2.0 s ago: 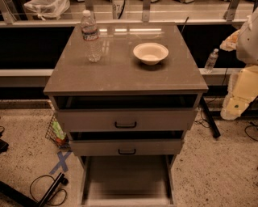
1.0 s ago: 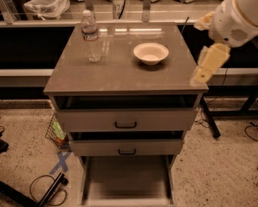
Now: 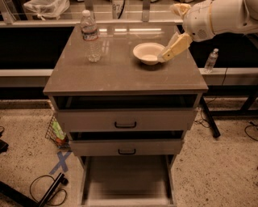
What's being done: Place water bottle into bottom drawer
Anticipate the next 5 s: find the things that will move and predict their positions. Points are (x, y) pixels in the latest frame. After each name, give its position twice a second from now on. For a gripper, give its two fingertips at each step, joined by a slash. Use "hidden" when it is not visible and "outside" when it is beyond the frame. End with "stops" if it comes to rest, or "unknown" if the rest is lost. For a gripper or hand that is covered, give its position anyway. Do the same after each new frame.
robot gripper with yellow fingers: (160, 59)/(172, 8) (153, 55)/(164, 8) (143, 51)/(156, 9) (132, 45)/(148, 9) (121, 40)/(139, 10) (109, 36)/(130, 5) (106, 38)/(127, 8) (93, 40)/(111, 15) (83, 40)/(100, 19) (82, 36)/(92, 23) (82, 35)/(90, 23)

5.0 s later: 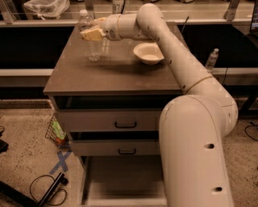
clear plastic water bottle: (90, 37) (92, 33) (94, 29) (102, 18) (114, 17) (119, 20) (123, 42) (135, 73) (142, 95) (142, 120) (142, 145)
robot gripper with yellow fingers: (82, 35)/(90, 23) (84, 30)/(92, 19) (86, 26)/(94, 14) (94, 15)/(103, 3) (104, 15)/(114, 2) (109, 16)/(121, 1) (112, 40)/(129, 22) (125, 72)/(140, 55) (134, 96)/(148, 80) (135, 122)/(147, 105) (137, 148)/(147, 131)

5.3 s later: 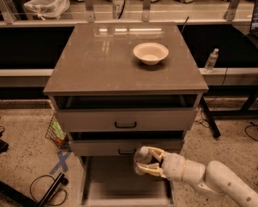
clear plastic water bottle: (142, 161) (141, 163) (138, 165) (131, 175) (125, 178) (119, 179) (117, 181) (115, 182) stops
robot gripper with yellow fingers: (137, 165)/(147, 148) (137, 167)/(145, 151) (134, 169)/(142, 152) (127, 179)/(134, 163) (122, 182)/(127, 167) (117, 182)/(122, 168) (114, 184)/(119, 171) (113, 187)/(117, 172) (112, 187)/(117, 173) stops

